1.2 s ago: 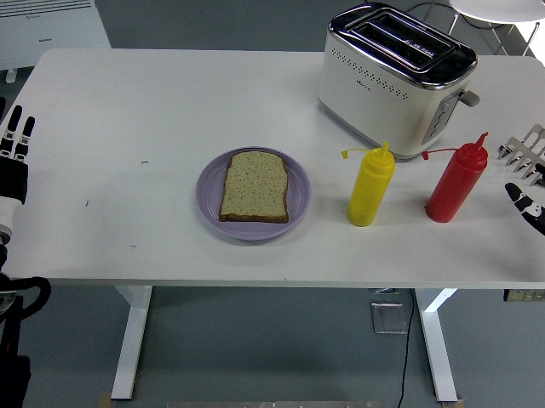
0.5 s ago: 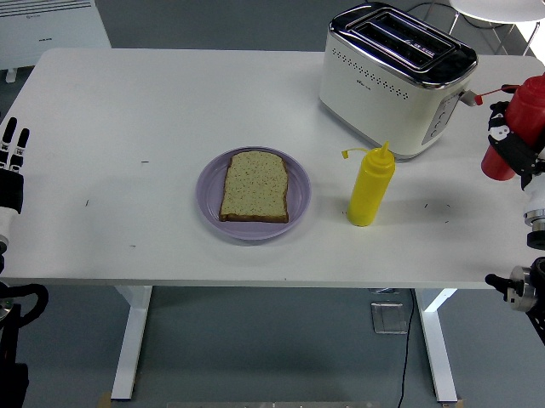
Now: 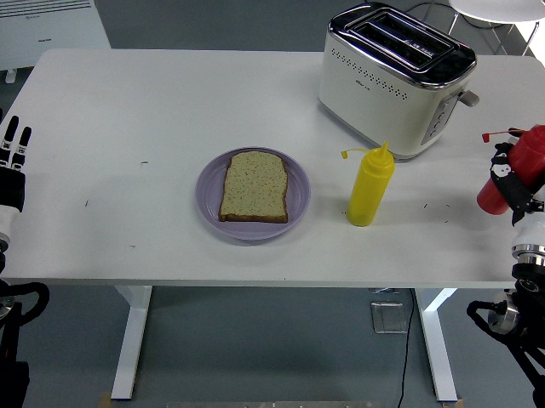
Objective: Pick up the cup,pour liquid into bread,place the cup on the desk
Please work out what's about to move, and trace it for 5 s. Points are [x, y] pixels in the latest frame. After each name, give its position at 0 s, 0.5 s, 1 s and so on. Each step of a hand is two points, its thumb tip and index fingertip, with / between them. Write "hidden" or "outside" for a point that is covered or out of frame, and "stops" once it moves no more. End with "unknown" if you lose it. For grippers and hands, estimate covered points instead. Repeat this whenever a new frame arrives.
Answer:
red squeeze bottle: [514, 169] [490, 173] [472, 174] [461, 175] [458, 178] [457, 180] stops
right robot hand: [499, 145]/[512, 131] [472, 152]/[483, 139] [453, 153]/[464, 140] [442, 156]/[451, 142] [438, 160]/[447, 147] [436, 163]/[446, 149] [434, 163]/[446, 150] [433, 169]/[466, 141] [438, 176]/[478, 143] [439, 180]/[482, 146] [439, 184]/[484, 148]

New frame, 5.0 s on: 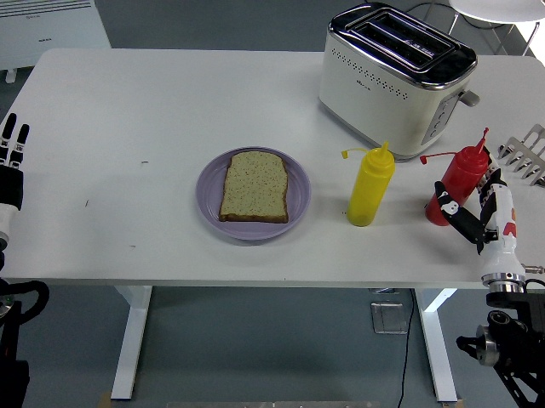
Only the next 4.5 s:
right robot hand: [439, 184]/[484, 148] [455, 190]/[490, 163] [493, 189]/[522, 175] outside outside outside outside outside outside outside

